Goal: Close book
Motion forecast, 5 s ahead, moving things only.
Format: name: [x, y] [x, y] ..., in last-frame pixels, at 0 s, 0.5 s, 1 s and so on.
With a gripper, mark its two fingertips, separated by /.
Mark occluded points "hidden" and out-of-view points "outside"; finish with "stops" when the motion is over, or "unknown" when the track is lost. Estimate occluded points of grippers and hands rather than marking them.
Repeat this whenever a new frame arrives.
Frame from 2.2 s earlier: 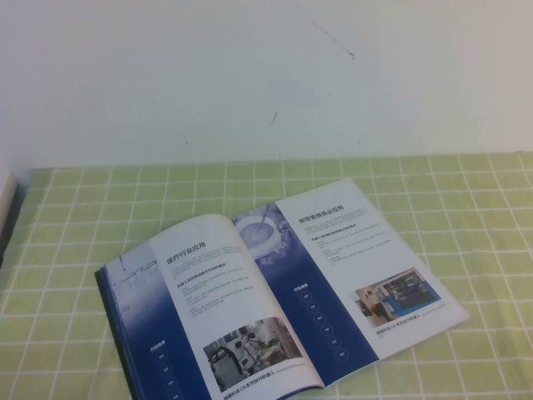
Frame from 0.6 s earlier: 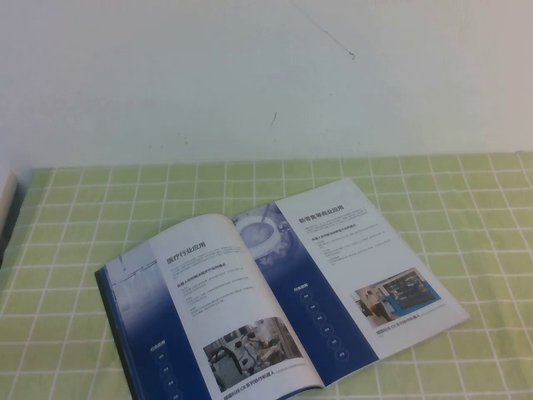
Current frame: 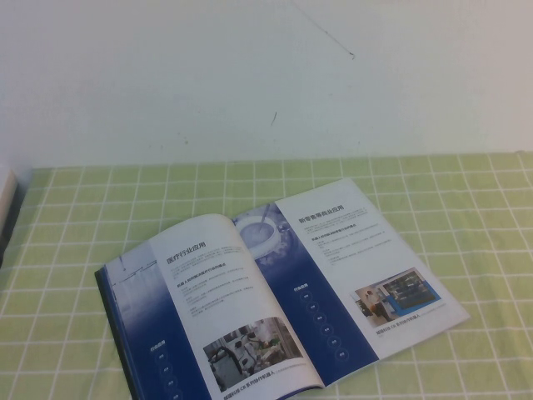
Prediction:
left gripper: outside outside outside outside [89, 336]/[89, 353] [117, 313]/[114, 327] [111, 344]/[107, 352] [148, 327]/[144, 336] [215, 276]/[212, 288] [269, 235]/[267, 249] [217, 277]/[213, 288]
right gripper: outside outside outside outside [375, 267]/[393, 286] [368, 280]/[380, 292] [368, 279]/[378, 290] [366, 278]/[376, 289] [366, 269]/[377, 280] [382, 220]/[395, 235] [401, 206]/[414, 223]

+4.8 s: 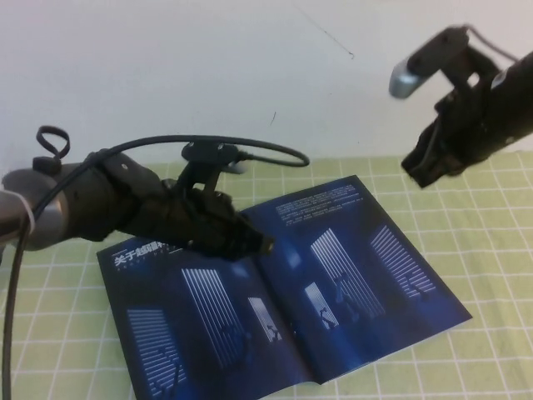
dark blue book: [272, 297] [272, 297] [280, 293] [313, 275] [352, 254] [354, 272] stops
left gripper: [272, 241]/[267, 253] [136, 332]/[131, 340] [156, 341]/[150, 349] [255, 319]/[250, 331] [366, 296]/[361, 312] [242, 252]/[235, 270] [63, 228]/[74, 305] [4, 282]/[9, 390] [4, 284]/[8, 392] outside outside
right gripper: [403, 166]/[419, 185] [397, 267]/[406, 280] [396, 287]/[403, 299] [439, 219]/[450, 240] [492, 134]/[510, 167] outside outside outside outside outside outside

